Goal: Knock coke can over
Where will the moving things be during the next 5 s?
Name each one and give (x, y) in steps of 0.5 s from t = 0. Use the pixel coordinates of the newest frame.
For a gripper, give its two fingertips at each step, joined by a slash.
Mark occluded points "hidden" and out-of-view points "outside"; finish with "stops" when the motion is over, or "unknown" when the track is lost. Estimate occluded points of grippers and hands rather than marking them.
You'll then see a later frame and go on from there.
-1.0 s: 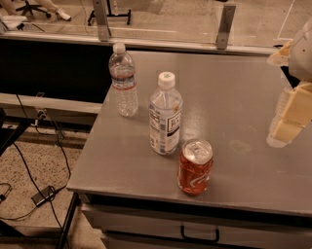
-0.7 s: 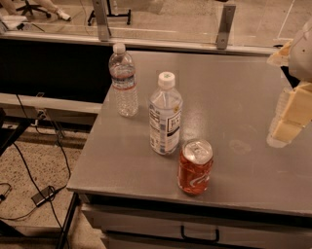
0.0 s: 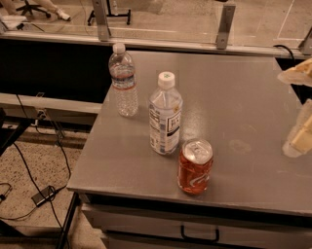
robot gripper: (279, 77)/(289, 151) (272, 82)/(285, 158) (265, 87)/(281, 165) (254, 92)/(273, 174) (235, 96)/(256, 188) (219, 105)/(230, 203) (215, 110)/(226, 205) (202, 118)/(213, 210) (195, 124)/(203, 215) (188, 136)/(189, 200) (187, 147)/(183, 188)

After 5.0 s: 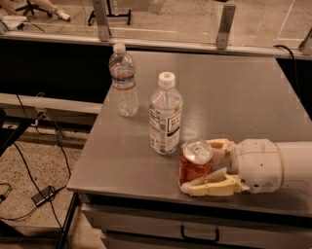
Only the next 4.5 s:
red coke can: (195, 167) (199, 164) (206, 157) (222, 153) (239, 149) (253, 150) (265, 163) (267, 166) (261, 169) (261, 169)
robot gripper: (187, 147)/(183, 188) (190, 145)/(186, 183) (196, 139)/(193, 174) (212, 135)/(212, 171) (228, 132)/(232, 167) (242, 134)/(248, 169) (251, 146)/(259, 181) (251, 150)/(262, 186) (246, 154)/(256, 190) (246, 154)/(256, 190)

